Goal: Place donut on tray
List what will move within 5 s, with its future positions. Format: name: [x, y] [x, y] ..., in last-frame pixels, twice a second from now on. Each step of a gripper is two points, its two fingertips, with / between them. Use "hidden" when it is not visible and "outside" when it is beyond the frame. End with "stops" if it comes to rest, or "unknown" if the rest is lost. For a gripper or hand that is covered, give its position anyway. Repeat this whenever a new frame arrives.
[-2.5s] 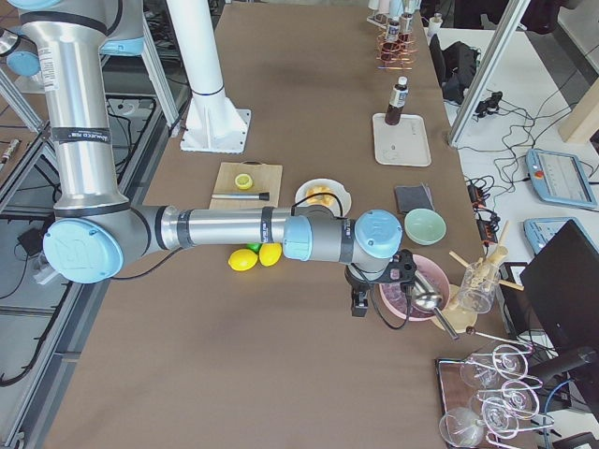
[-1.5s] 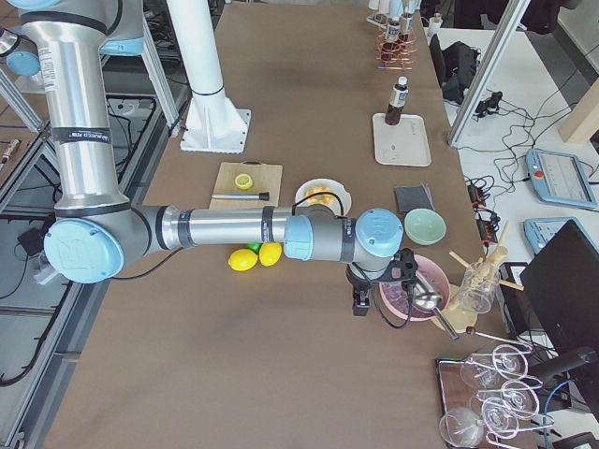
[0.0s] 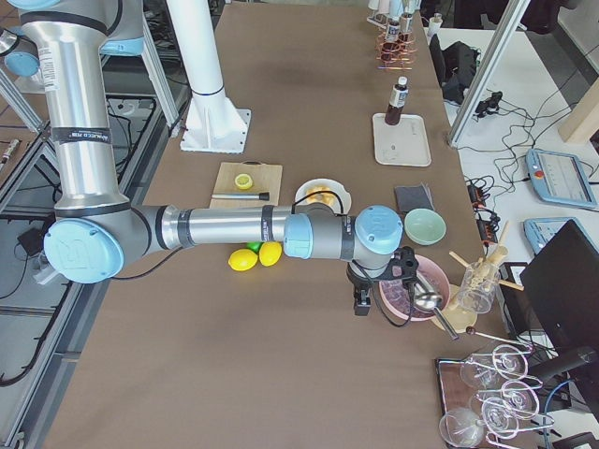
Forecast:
white plate: [323, 201] [323, 201] [323, 201] [323, 201] [323, 201] [323, 201] [323, 201] [324, 200] [331, 191] [349, 179] [370, 167]
black robot gripper: [360, 314]/[362, 309] [359, 279]/[361, 274] [356, 249]/[358, 244] [342, 246]/[344, 240] [328, 243]/[330, 236] [318, 239]/[319, 232] [315, 234]/[317, 229] [314, 229]/[316, 224] [320, 218]/[322, 213] [337, 204]/[339, 200] [357, 189]/[359, 185]

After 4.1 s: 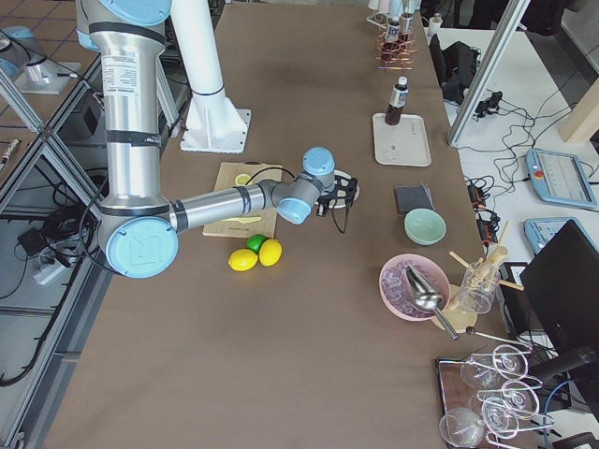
white plate: [332, 189] [353, 177] [374, 164] [391, 154] [399, 147] [405, 142] stops
black robot gripper: [321, 216]/[323, 211] [341, 201]/[343, 197] [361, 186]/[363, 182] [375, 173]/[377, 169] [379, 162]/[381, 158] [382, 154]/[384, 150] [380, 155]/[382, 150] [380, 151]/[381, 144] [380, 159]/[382, 153] [379, 184]/[382, 181] [377, 234]/[381, 230]

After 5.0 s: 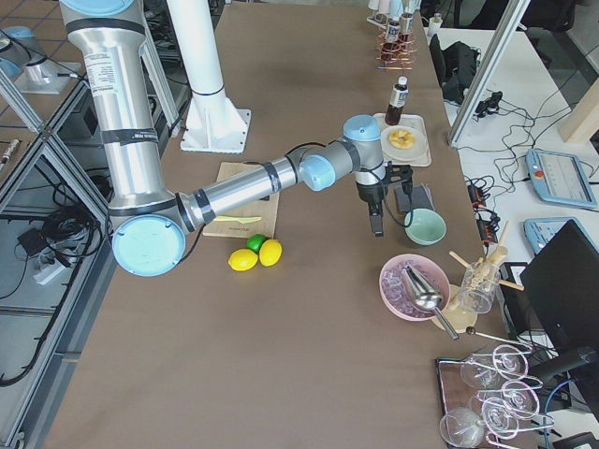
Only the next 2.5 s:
black robot gripper: [377, 236]/[381, 232] [370, 277]/[373, 272] [362, 315]/[365, 309] [355, 329]/[358, 324] stops

